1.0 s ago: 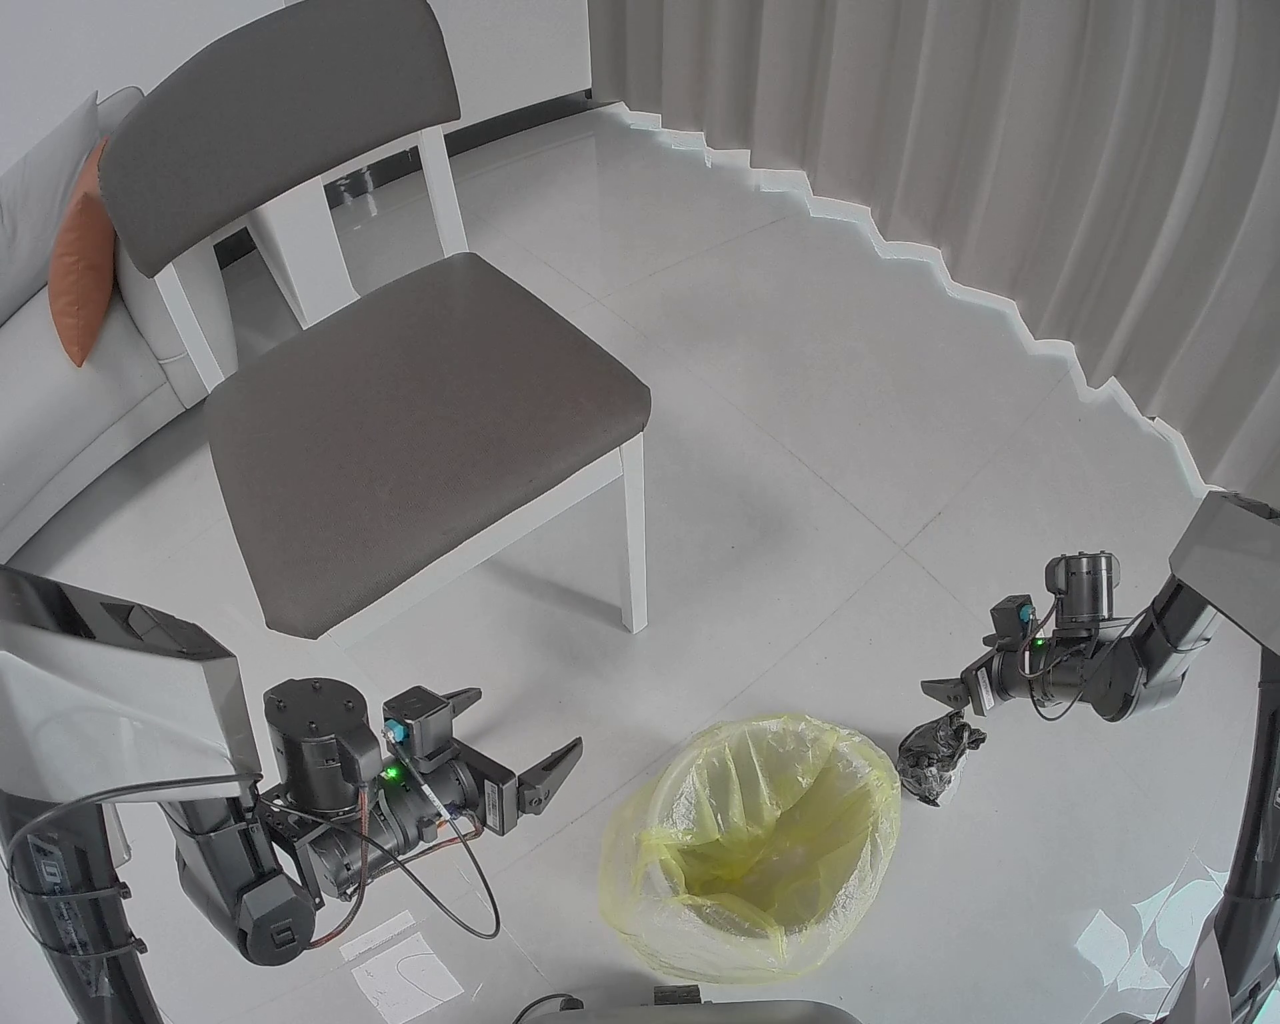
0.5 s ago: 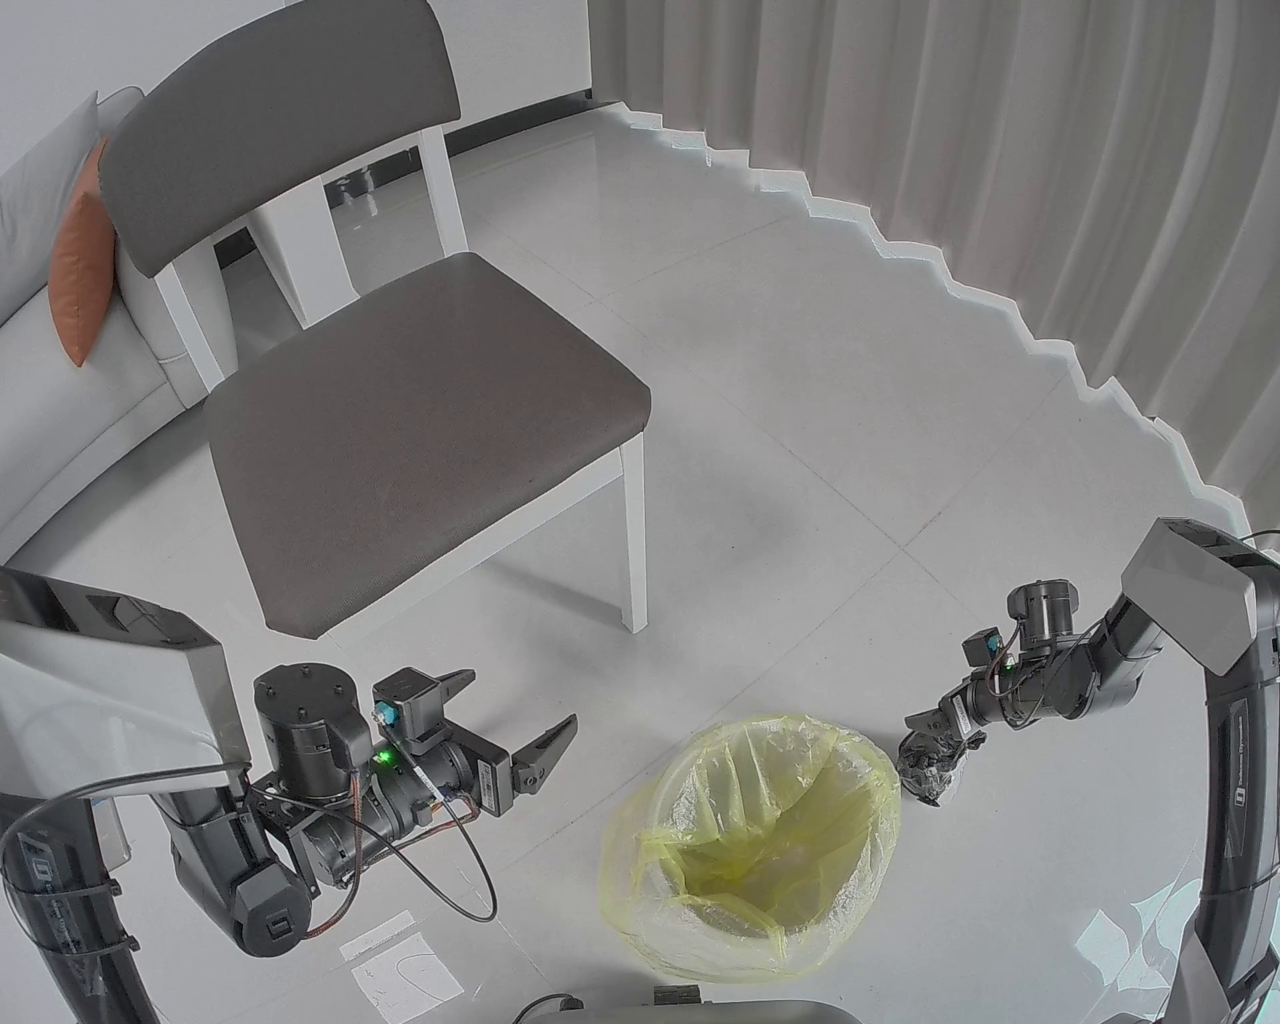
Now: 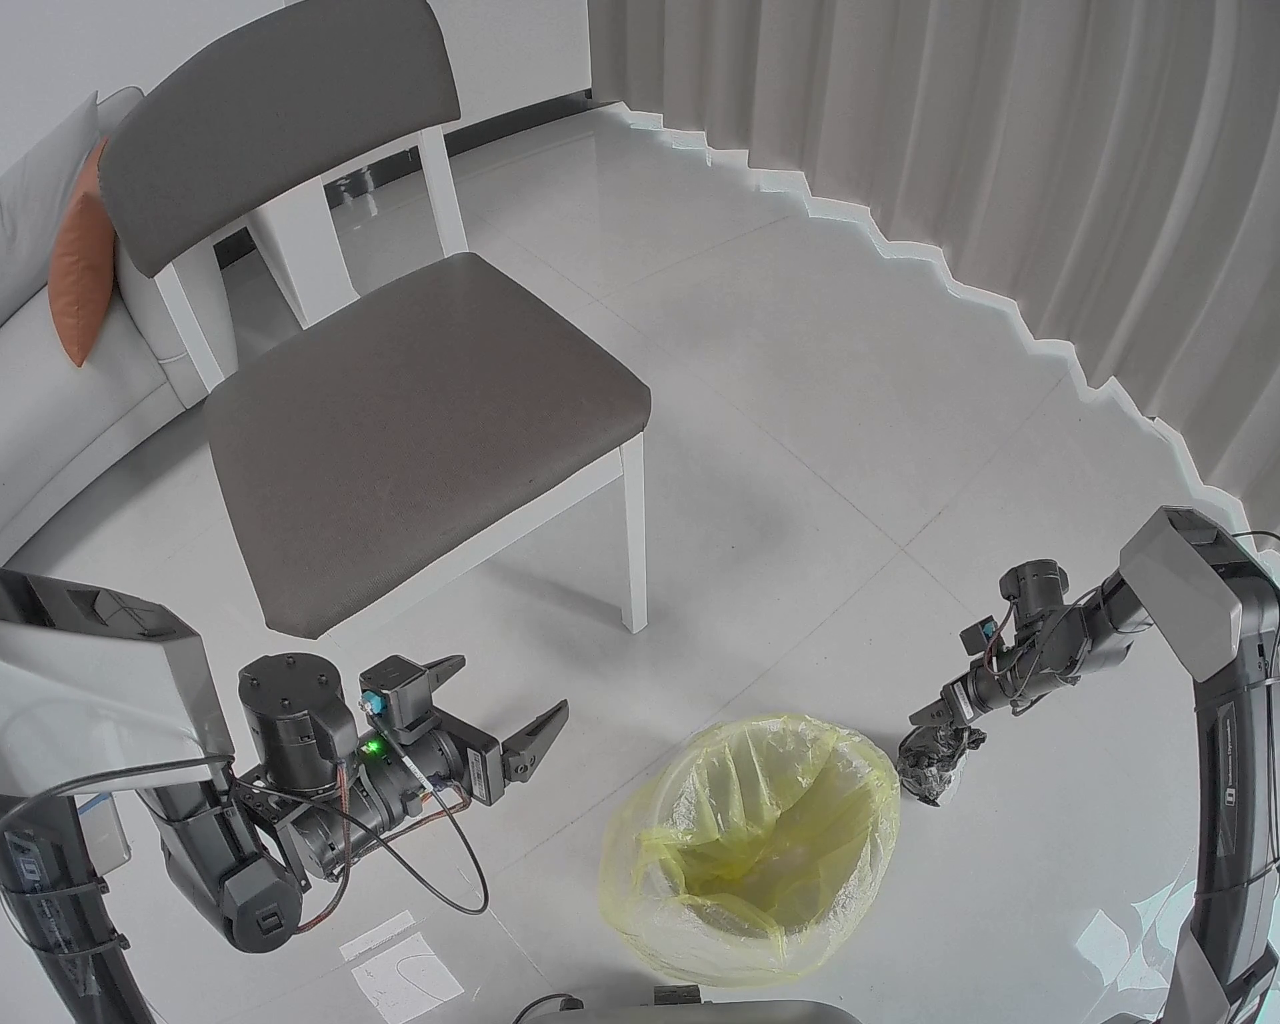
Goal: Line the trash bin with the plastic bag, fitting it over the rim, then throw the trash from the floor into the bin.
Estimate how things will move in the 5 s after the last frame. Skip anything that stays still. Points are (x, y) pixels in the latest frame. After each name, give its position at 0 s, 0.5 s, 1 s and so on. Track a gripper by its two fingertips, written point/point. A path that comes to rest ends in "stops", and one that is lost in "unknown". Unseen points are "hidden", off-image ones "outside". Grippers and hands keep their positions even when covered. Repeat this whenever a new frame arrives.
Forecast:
crumpled black plastic trash: (936, 756) (936, 756) (935, 757) (930, 758) (923, 732) (915, 688) (869, 715) (816, 806) (788, 851) (778, 862) (773, 861)
robot's left gripper: (466, 667)/(564, 714) (471, 662)/(569, 710) (471, 663)/(570, 711) (470, 659)/(570, 708) (476, 669)/(575, 717) (471, 682)/(569, 727) (464, 698)/(562, 741) (460, 706)/(558, 749) (453, 711)/(551, 754) stops
robot's right gripper: (917, 716)/(970, 685) (913, 725)/(966, 695) (907, 735)/(959, 708) (938, 729)/(941, 727) (953, 711)/(956, 710) (978, 631)/(981, 629) (902, 641)/(905, 636) (857, 760)/(859, 755) (806, 818)/(808, 813) (803, 857)/(805, 853) (775, 780)/(777, 776)

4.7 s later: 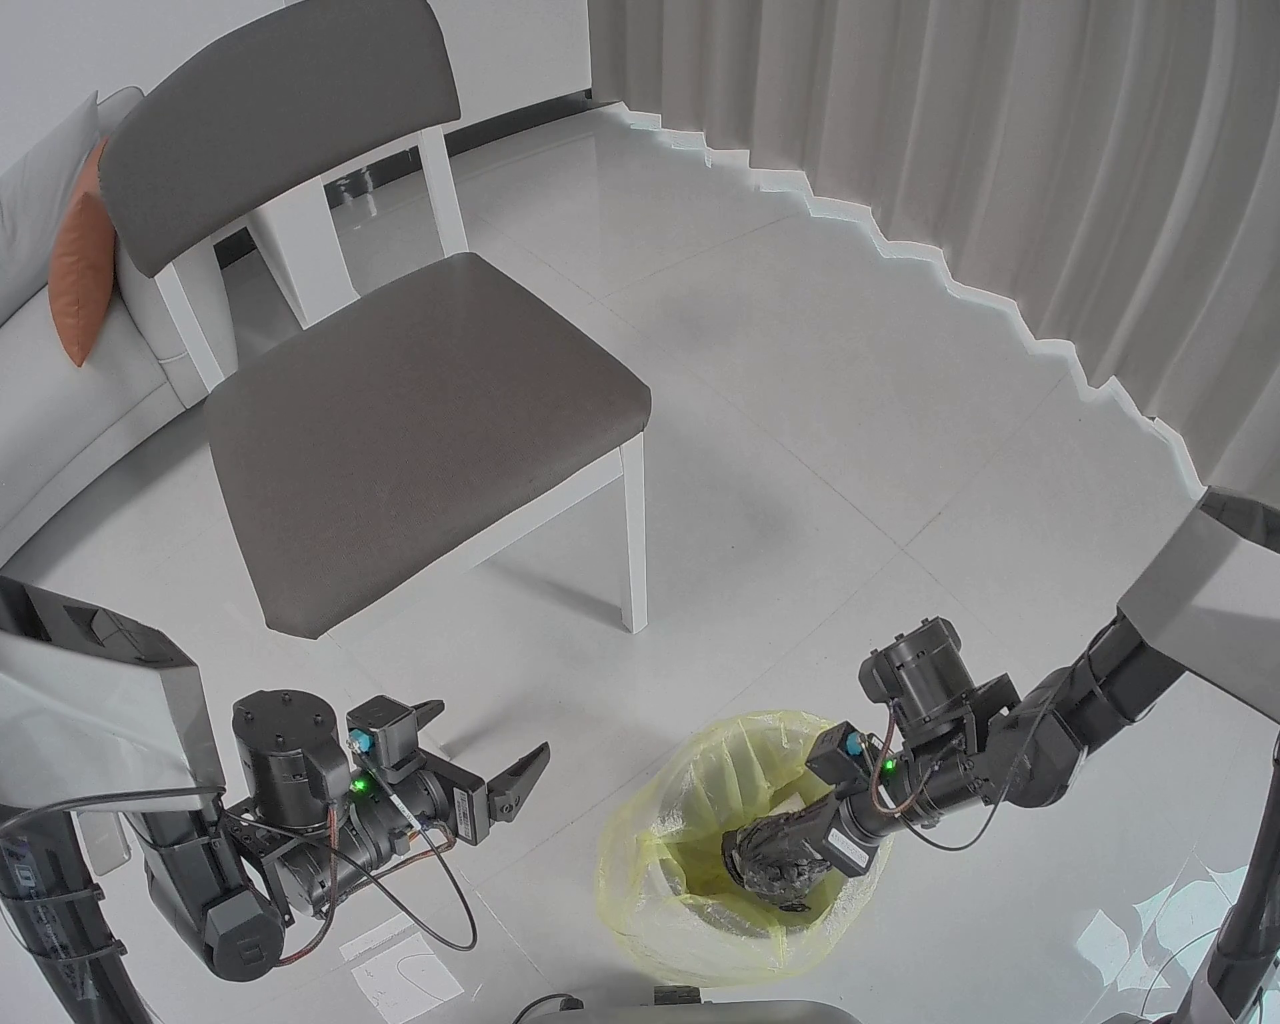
crumpled black plastic trash: (780, 860) (769, 861) (758, 862) (761, 872) stops
robot's left gripper: (445, 711)/(545, 756) (443, 710)/(543, 754) (443, 707)/(544, 752) (446, 704)/(548, 749) (454, 706)/(556, 753) (456, 712)/(560, 765) (373, 700)/(485, 762) (191, 678)/(300, 738) (68, 795)/(160, 862) (63, 846)/(151, 902) (58, 856)/(147, 899)
robot's right gripper: (791, 828)/(794, 824) (780, 819)/(783, 815) (769, 830)/(771, 826) (762, 850)/(782, 813) (760, 842)/(804, 763) (853, 713)/(921, 637) (1037, 632)/(1116, 565) (1181, 728)/(1252, 659) (1235, 829)/outside (1222, 846)/outside (1202, 867)/outside

